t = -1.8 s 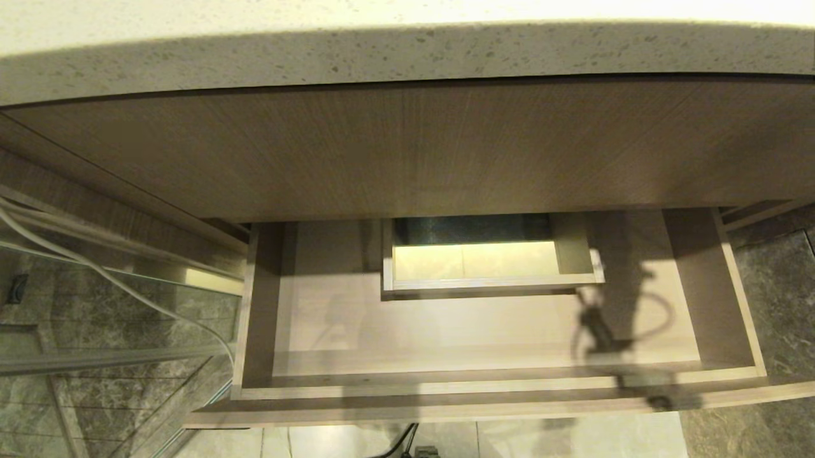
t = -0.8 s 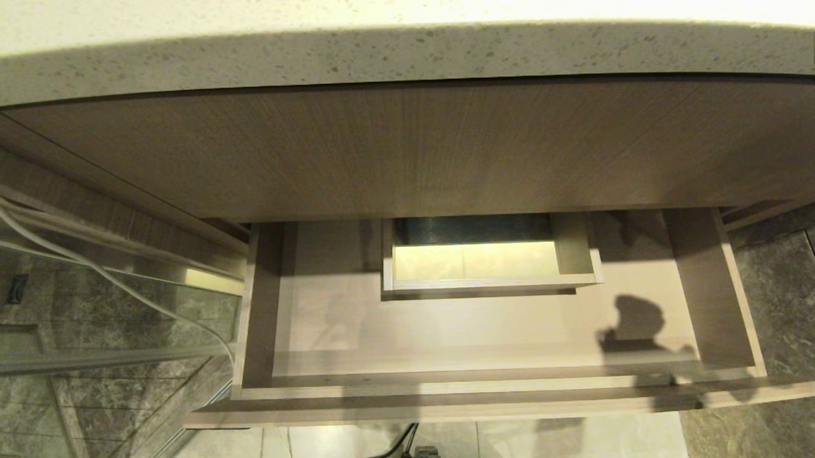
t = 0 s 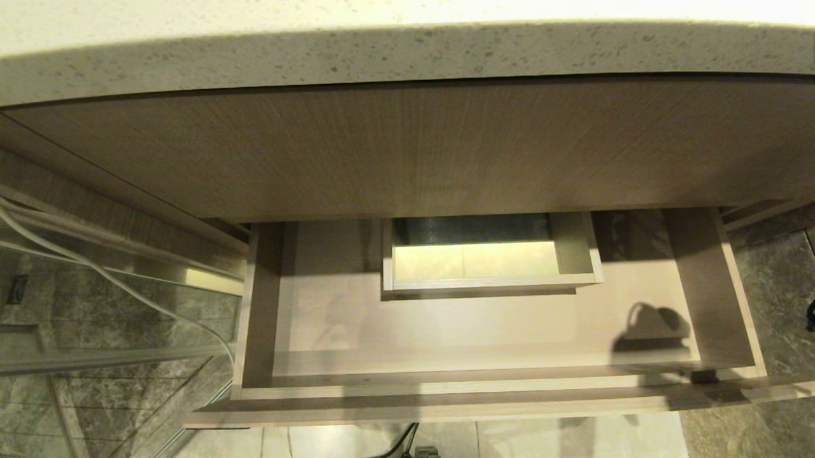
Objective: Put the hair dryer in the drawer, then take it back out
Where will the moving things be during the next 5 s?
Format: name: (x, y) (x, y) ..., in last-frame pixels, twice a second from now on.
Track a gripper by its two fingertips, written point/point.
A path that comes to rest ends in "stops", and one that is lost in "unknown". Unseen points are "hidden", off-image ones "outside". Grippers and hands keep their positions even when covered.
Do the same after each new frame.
wooden drawer: (494, 310) (494, 310) (494, 310) (494, 310) (494, 310) (494, 306) (494, 292) (492, 270) (491, 251) (490, 235) (490, 227)
robot's right gripper: outside outside outside outside outside outside outside (802, 335)/(805, 335) (791, 301)/(793, 301) (794, 260)/(796, 260) (808, 250)/(810, 249)

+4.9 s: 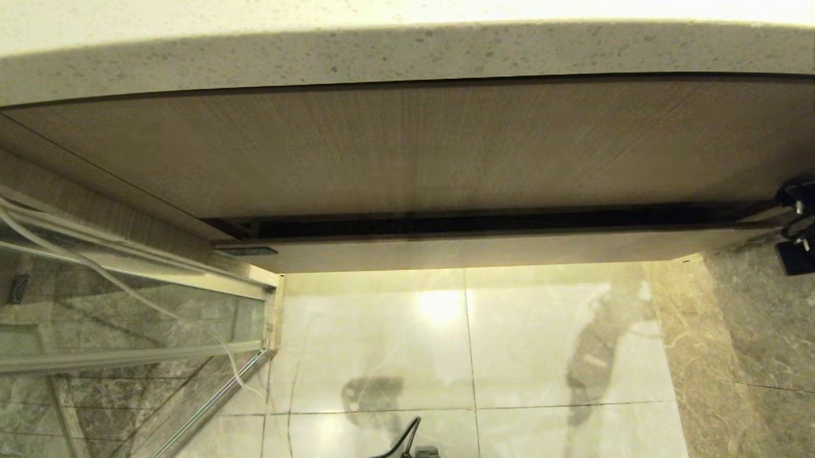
robot's right gripper: (806, 251)/(808, 251) (810, 249)/(812, 248) (807, 250)/(809, 250) (784, 244)/(786, 244) (771, 270)/(773, 269) (768, 307)/(770, 306) (754, 308)/(756, 308) (753, 269)/(755, 268) (751, 249)/(753, 249) (732, 229)/(734, 228) (720, 215)/(722, 215)

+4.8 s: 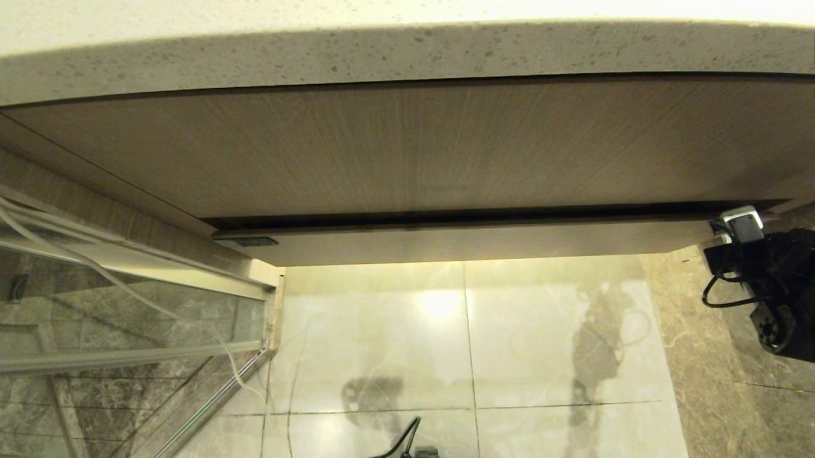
robot's right gripper: (723, 221)/(725, 220) (718, 212)/(720, 212) (713, 204)/(715, 203) (719, 266)/(721, 265) (749, 335)/(751, 334) (810, 371)/(812, 370) outside outside outside outside outside

